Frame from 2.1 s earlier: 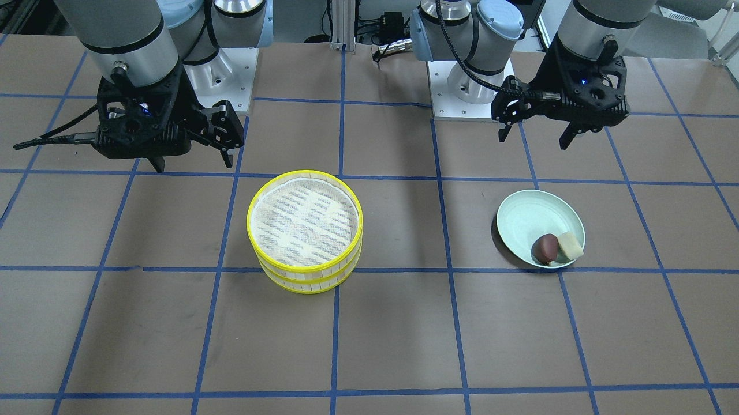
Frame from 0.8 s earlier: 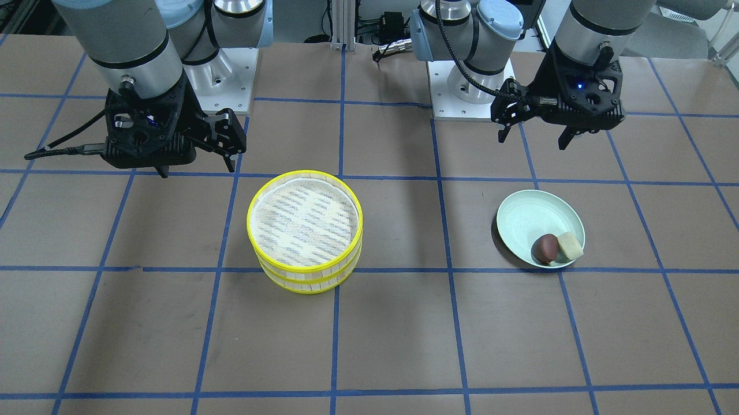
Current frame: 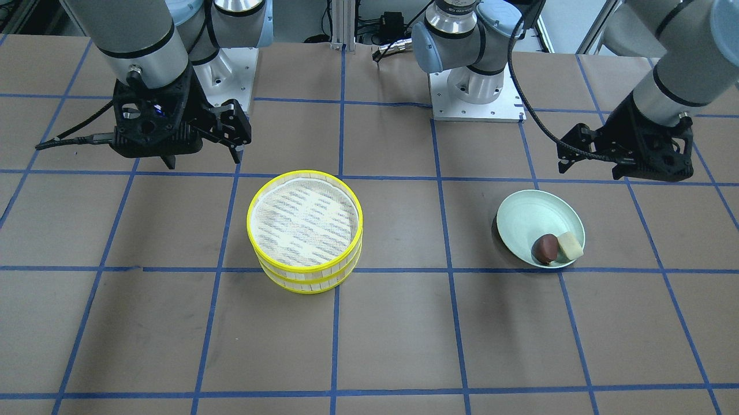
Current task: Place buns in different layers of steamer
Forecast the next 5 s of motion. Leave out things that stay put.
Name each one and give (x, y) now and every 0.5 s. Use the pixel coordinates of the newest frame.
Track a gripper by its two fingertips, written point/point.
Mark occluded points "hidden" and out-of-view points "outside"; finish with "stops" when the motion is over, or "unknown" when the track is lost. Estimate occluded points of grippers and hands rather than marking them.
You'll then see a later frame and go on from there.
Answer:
yellow-rimmed steamer layer: (305, 226) (305, 226) (305, 226) (289, 216) (269, 203) (201, 178) (123, 148) stops
robot's left gripper: (611, 176)/(561, 171) (616, 216)/(571, 214) (612, 225)/(574, 226) (596, 230)/(564, 231) (587, 234)/(560, 236) (572, 234)/(571, 234) (560, 231)/(558, 231) (472, 237)/(471, 238) (363, 229)/(362, 230) (309, 221)/(307, 221) (339, 225)/(304, 229)
robot's right gripper: (238, 161)/(179, 166) (262, 197)/(213, 201) (268, 213)/(230, 214) (253, 217)/(244, 217) (240, 205)/(236, 205) (132, 164)/(127, 164) (49, 131)/(44, 131) stops

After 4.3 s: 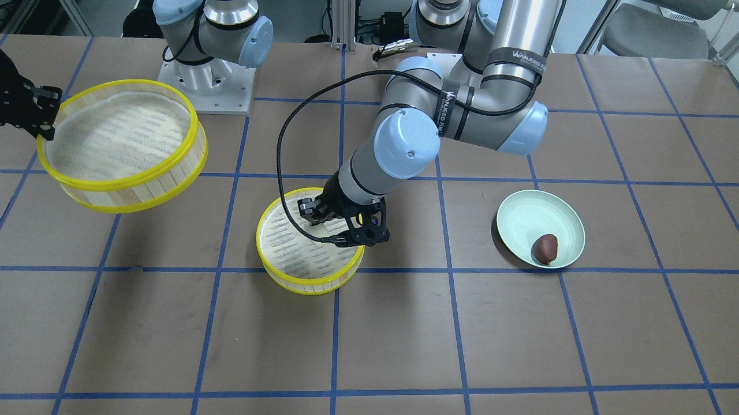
yellow-rimmed steamer layer: (122, 146) (123, 147) (123, 148) (124, 149) (181, 173) (243, 199) (305, 225) (315, 228) stops
brown bun: (545, 248) hidden hidden hidden hidden hidden (545, 248) (547, 249) (544, 249) (512, 242) (474, 235)
robot's left gripper: (318, 221)/(316, 222) (319, 223)/(296, 224) (398, 240)/(354, 246) (500, 241)/(455, 246) (567, 224)/(524, 218) (571, 224)/(533, 215) (564, 243)/(529, 234) (554, 247)/(533, 241) (550, 246)/(544, 244) (546, 242)/(541, 243) (465, 225)/(461, 226)
robot's right gripper: (50, 134)/(45, 134) (51, 135)/(46, 135) (51, 135)/(46, 135) (52, 137)/(47, 137) (136, 185)/(132, 185) (233, 217)/(229, 217) (254, 223)/(250, 223) (254, 223)/(250, 223) (256, 228)/(252, 229) (256, 228)/(252, 229) (262, 215)/(218, 219)

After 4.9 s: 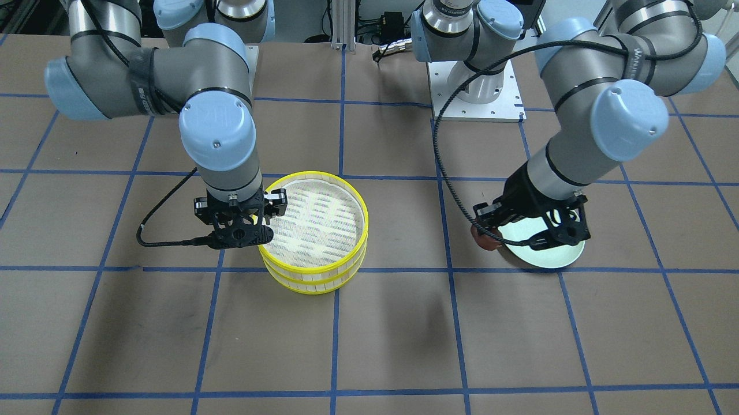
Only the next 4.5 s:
brown bun: (486, 236) (423, 230) (359, 224) (305, 217) (289, 209) (277, 203) stops
robot's left gripper: (483, 229)/(479, 230) (392, 208)/(388, 209) (329, 199)/(325, 200) (325, 210)/(301, 214) (339, 208)/(298, 213) (405, 212)/(357, 212) (517, 175)/(461, 170) (560, 130)/(502, 124) (558, 125)/(500, 119) (555, 126)/(498, 120)
robot's right gripper: (264, 219)/(229, 223) (218, 181)/(158, 185) (178, 169)/(114, 170) (160, 165)/(95, 165) (163, 164)/(98, 164) (166, 163)/(102, 164) (169, 163)/(105, 164) (170, 164)/(105, 165) (173, 164)/(110, 165) (169, 158)/(106, 158)

